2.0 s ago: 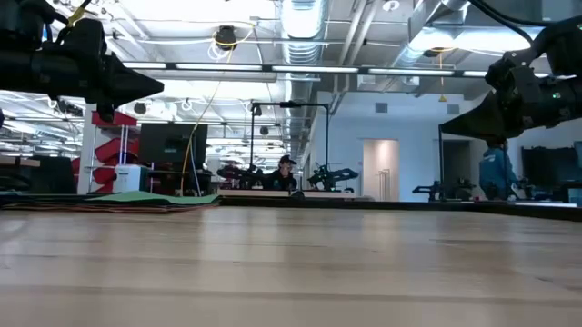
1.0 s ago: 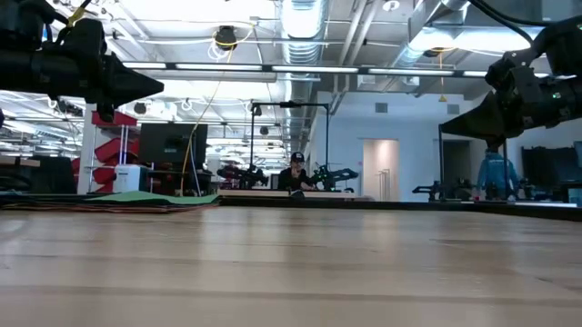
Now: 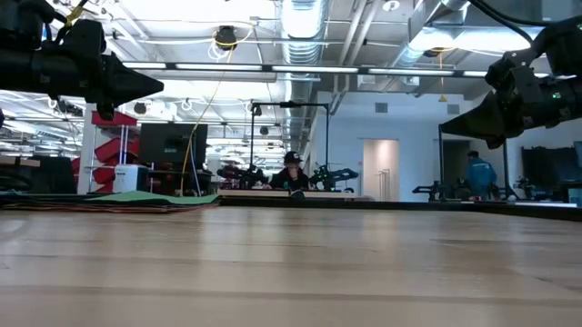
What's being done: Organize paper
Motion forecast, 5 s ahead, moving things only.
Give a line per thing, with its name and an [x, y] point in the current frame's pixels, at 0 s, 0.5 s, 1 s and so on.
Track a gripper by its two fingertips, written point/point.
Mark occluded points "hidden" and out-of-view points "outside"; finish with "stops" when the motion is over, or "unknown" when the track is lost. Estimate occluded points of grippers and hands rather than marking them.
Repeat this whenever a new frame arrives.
left gripper: [163, 86]/[163, 88] [163, 84]/[163, 86] [163, 84]/[163, 86] [170, 78]/[170, 80] [179, 81]/[179, 82] [193, 112]/[193, 114] [190, 129]/[191, 129] [187, 146]/[189, 145] [182, 154]/[186, 152] [176, 158]/[182, 155] [165, 165]/[173, 162]
right gripper: [440, 127]/[440, 129] [440, 127]/[440, 129] [438, 114]/[438, 116] [438, 104]/[438, 107] [436, 100]/[436, 103] [429, 115]/[429, 117] [412, 120]/[413, 123] [396, 126]/[397, 129] [388, 124]/[388, 127] stops

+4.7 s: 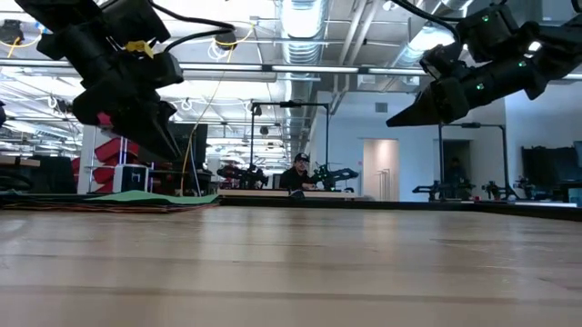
green paper sheet: [150, 198] [150, 198] [149, 199] [148, 199] [147, 200] [123, 191] [99, 186] [75, 183] [71, 188] [100, 222] [100, 225]
left gripper: [174, 159]/[180, 156] [159, 170]/[168, 166] [153, 182]/[162, 179] [149, 196]/[157, 192] [145, 209]/[153, 205] [135, 183]/[168, 164] [101, 163]/[159, 136] [37, 143]/[115, 126] [1, 120]/[68, 121] [0, 173]/[27, 154] outside

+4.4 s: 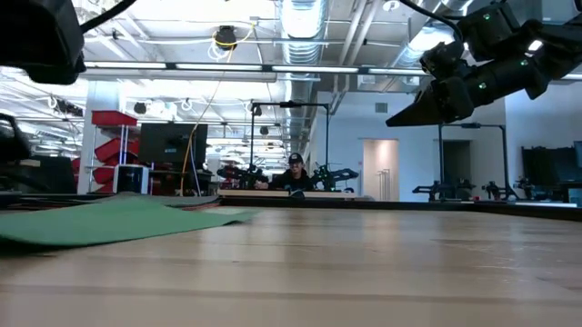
green paper sheet: [100, 222] [100, 224] [100, 227] [99, 233] [96, 242] [96, 243] [96, 244] [87, 244] [76, 239] [65, 230] [57, 227]
left gripper: [0, 173]/[27, 154] outside outside outside [91, 175]/[96, 172] [111, 191]/[116, 188] [114, 219]/[121, 216] [76, 228]/[85, 224] [29, 229]/[36, 225] outside outside

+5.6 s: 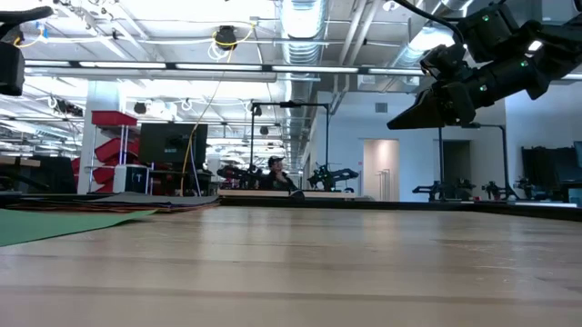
left gripper: outside outside [96, 179]/[100, 174] [117, 169]/[123, 165] [136, 168]/[142, 164] [150, 175]/[154, 172] [157, 183]/[162, 180] [162, 198]/[167, 195] [166, 211]/[171, 209] [173, 205]/[178, 202] [180, 198]/[184, 195]

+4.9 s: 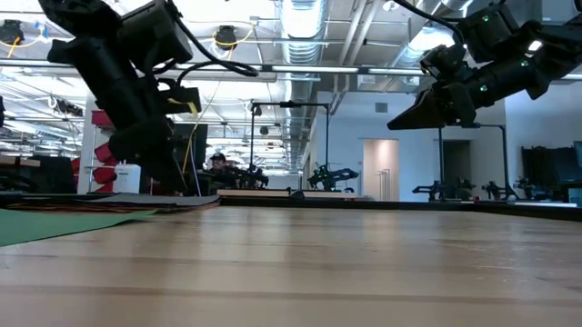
gray paper sheet: [147, 200] [147, 200] [147, 200] [147, 200] [150, 200] [160, 200] [174, 198] [177, 206] [182, 214] [195, 214] [207, 214]
left gripper: [182, 193]/[186, 190] [172, 214]/[177, 210] [166, 213]/[171, 210] [174, 210]/[179, 208] [183, 211]/[188, 209] [208, 199]/[212, 196] [246, 175]/[248, 173] [262, 153]/[264, 145] [260, 153]/[263, 143] [240, 189]/[244, 183] [227, 217]/[232, 214]

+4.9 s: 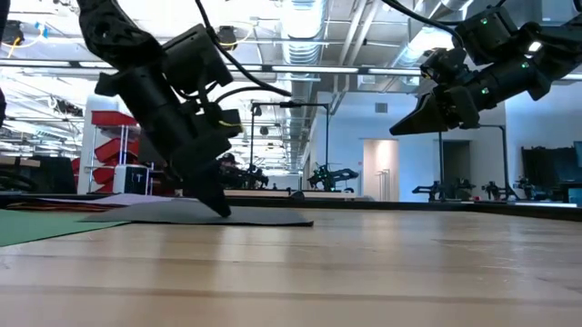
gray paper sheet: [205, 214] [216, 211] [227, 211] [235, 211] [243, 211] [263, 212] [277, 212] stops
left gripper: [225, 217]/[229, 214] [237, 214]/[242, 212] [246, 213]/[250, 211] [249, 213]/[253, 210] [252, 212]/[255, 210] [268, 212]/[271, 210] [280, 202]/[283, 201] [281, 185]/[284, 183] [249, 165]/[251, 163] [201, 165]/[206, 162] [168, 191]/[176, 186]

